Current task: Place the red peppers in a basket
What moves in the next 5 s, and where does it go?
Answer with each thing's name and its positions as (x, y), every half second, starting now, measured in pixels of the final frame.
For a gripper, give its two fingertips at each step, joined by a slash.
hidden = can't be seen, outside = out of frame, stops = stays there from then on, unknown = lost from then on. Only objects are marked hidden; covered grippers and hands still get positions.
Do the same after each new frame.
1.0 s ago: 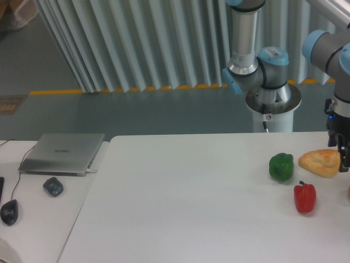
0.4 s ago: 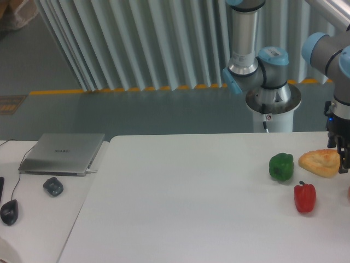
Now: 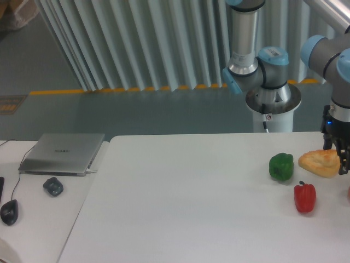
red bell pepper: (305, 198) (305, 198) (305, 198) (305, 198) (305, 198) (305, 198) (305, 198) (305, 197) (307, 195) (309, 191) (310, 190)
gripper: (343, 172)/(327, 150) (331, 178)/(310, 158) (329, 180)/(299, 166) (333, 181)/(299, 174) (333, 189)/(300, 184) (332, 195)/(299, 189) (326, 198)/(294, 191) (330, 198)/(298, 192) (325, 200)/(293, 193) (318, 197)/(302, 192) (320, 189)/(309, 186)

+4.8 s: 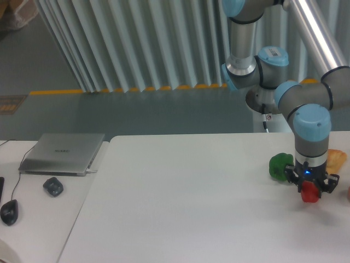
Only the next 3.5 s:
gripper: (316, 194)/(305, 191) (332, 181)/(320, 176) outside outside outside outside outside outside

